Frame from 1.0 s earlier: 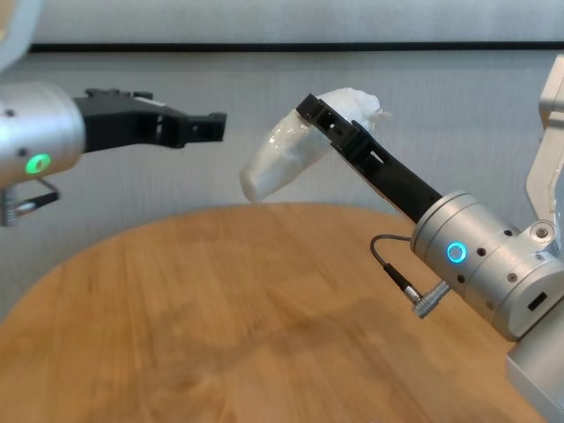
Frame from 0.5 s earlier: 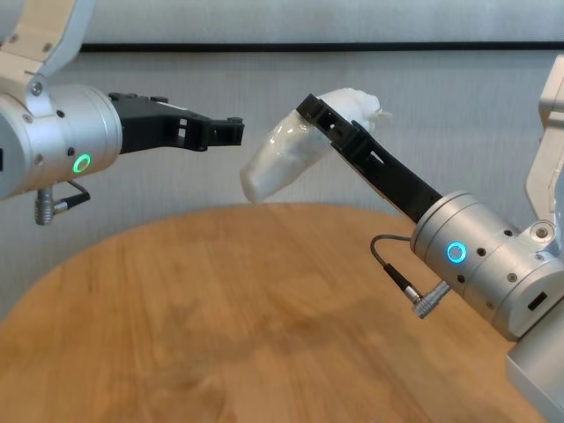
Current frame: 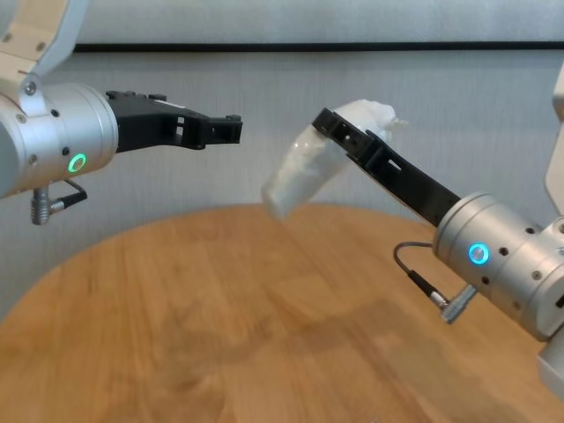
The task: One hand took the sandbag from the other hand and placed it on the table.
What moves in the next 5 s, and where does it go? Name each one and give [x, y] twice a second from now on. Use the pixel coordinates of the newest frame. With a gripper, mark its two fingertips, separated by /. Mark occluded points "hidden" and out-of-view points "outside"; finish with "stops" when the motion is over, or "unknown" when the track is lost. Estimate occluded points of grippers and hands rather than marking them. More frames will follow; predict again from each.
white sandbag: [327, 154] [375, 176] [422, 198] [470, 220] [485, 242] [474, 264] [460, 279] [454, 279] [429, 286] [423, 291] [426, 292]
robot's right gripper: [321, 112]/[347, 140] [359, 126]/[388, 151] [406, 157]/[437, 176] [446, 186]/[479, 201] [459, 206]/[492, 218] [447, 234]/[479, 242] [432, 249]/[463, 254] [426, 250]/[459, 254] [423, 249]/[465, 255] [421, 248]/[469, 255] [427, 250]/[475, 255]

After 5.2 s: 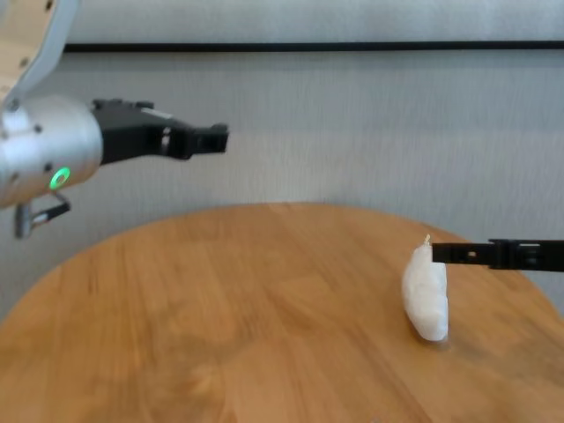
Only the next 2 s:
robot's left gripper: [139, 111]/[206, 133] [65, 170]/[131, 201] [21, 197]/[86, 233] stops
robot's right gripper: [440, 254]/[491, 255] [500, 252]/[560, 233] [529, 237]/outside [532, 235]/outside [532, 234]/outside

